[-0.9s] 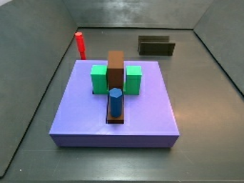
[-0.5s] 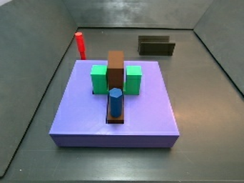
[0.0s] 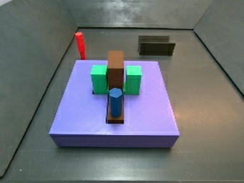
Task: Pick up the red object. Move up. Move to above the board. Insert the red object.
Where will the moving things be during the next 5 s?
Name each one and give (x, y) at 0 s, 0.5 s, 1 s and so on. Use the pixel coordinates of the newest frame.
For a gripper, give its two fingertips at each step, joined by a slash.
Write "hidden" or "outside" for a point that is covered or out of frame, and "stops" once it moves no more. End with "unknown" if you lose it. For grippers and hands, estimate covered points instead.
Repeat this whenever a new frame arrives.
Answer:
red peg: (81, 47) (81, 47) (81, 47) (81, 47) (81, 47) (80, 47) (79, 46) (79, 45) (78, 44) (76, 28) (70, 2)
gripper: outside (108, 5)/(80, 3) (92, 25)/(64, 23) (92, 35)/(65, 33) (92, 42)/(66, 41) (92, 44)/(66, 42) (84, 43)/(72, 42) (83, 42)/(72, 42) (84, 40)/(72, 40) (80, 26)/(68, 25) outside

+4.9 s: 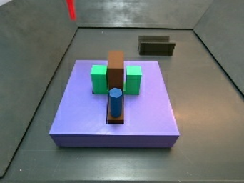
red peg: (70, 2) hidden hidden hidden (124, 8) (124, 23) (123, 36) (121, 42) (118, 47) (119, 51) (118, 55)
gripper: outside outside outside outside outside (134, 15)/(116, 14) (131, 30)/(114, 30) (129, 36)/(113, 35) (125, 41)/(109, 40) (127, 44)/(111, 43) (126, 49)/(111, 48)

